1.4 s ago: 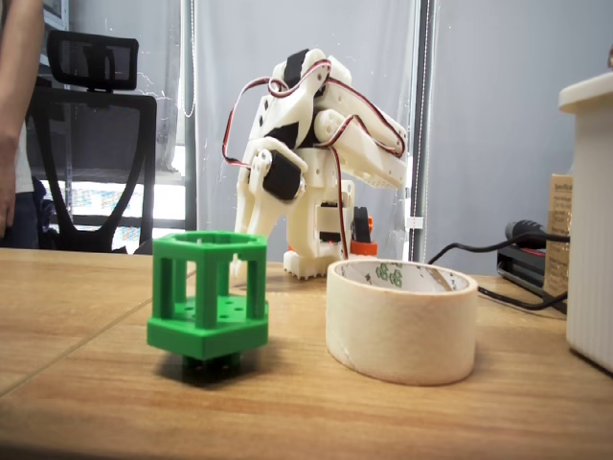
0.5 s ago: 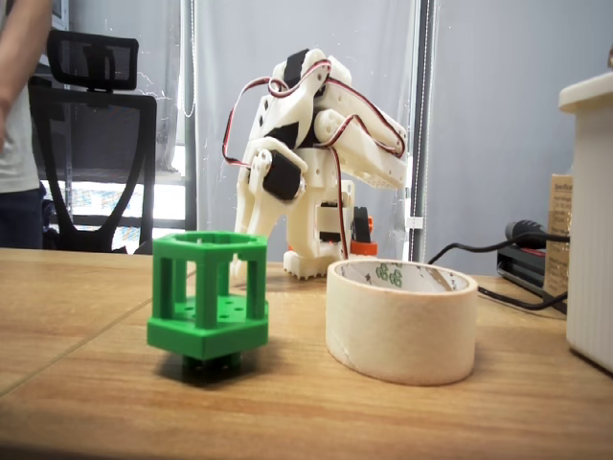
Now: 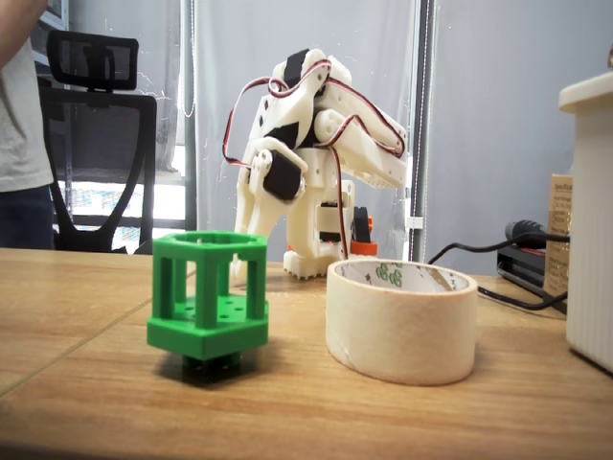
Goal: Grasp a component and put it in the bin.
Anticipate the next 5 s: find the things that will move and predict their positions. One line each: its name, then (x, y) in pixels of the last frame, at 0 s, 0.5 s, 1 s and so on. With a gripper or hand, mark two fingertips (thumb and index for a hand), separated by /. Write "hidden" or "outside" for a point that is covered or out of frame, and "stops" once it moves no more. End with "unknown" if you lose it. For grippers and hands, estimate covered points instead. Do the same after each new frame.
white robot gripper: (234, 275)/(239, 277) (220, 215)/(225, 217) (207, 155)/(211, 157) (193, 95)/(197, 98) (196, 122)/(200, 124) (198, 149)/(203, 150) (189, 168)/(201, 173) (180, 188)/(199, 196) (170, 208)/(196, 218) (164, 194)/(194, 203) (166, 218)/(198, 228)

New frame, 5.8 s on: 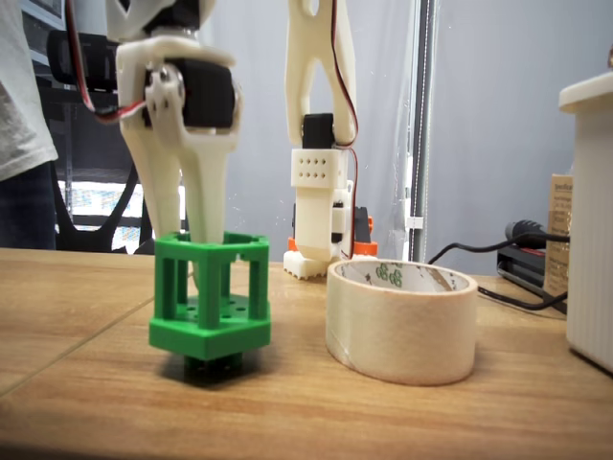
green hexagonal plastic component: (210, 305) (211, 298) (145, 229) (257, 170) (369, 111) (384, 155) (374, 225) (397, 232) (401, 265) (401, 272) (401, 272)
white robot gripper: (175, 282)/(205, 297) (178, 283)/(186, 283) (147, 178)/(156, 184) (253, 112)/(263, 116) (359, 47)/(370, 49) (372, 97)/(385, 99) (362, 177)/(376, 179) (381, 188)/(402, 190) (383, 198)/(419, 200) (392, 142)/(437, 138) (306, 41)/(319, 41)

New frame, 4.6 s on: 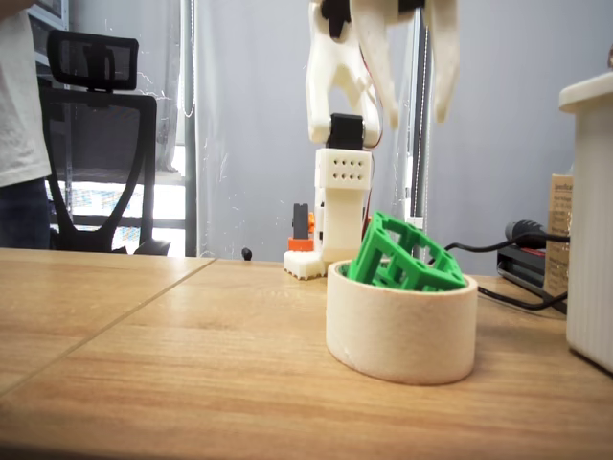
white robot gripper: (395, 127)/(441, 122) (284, 19)/(288, 21) (250, 72)/(254, 74) (216, 125)/(221, 127) (186, 184)/(191, 187) (189, 241)/(194, 244) (227, 277)/(232, 280) (226, 271)/(231, 274) (226, 272)/(231, 275) (227, 276)/(232, 278) (228, 279)/(233, 282)

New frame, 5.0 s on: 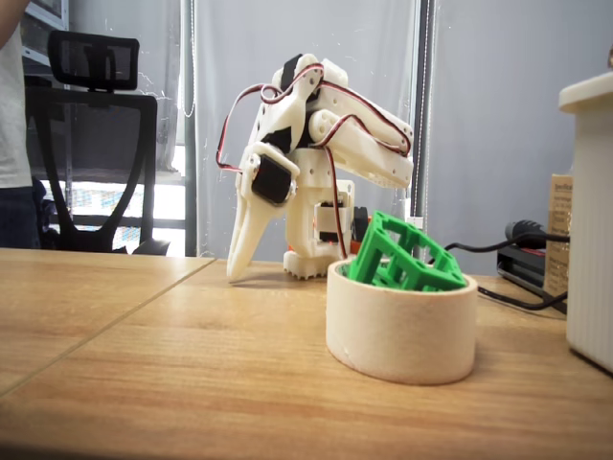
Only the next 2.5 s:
human hand: outside (0, 151)/(3, 164) (28, 240)/(52, 249) (26, 240)/(44, 249) (24, 241)/(38, 249) (23, 241)/(37, 249)

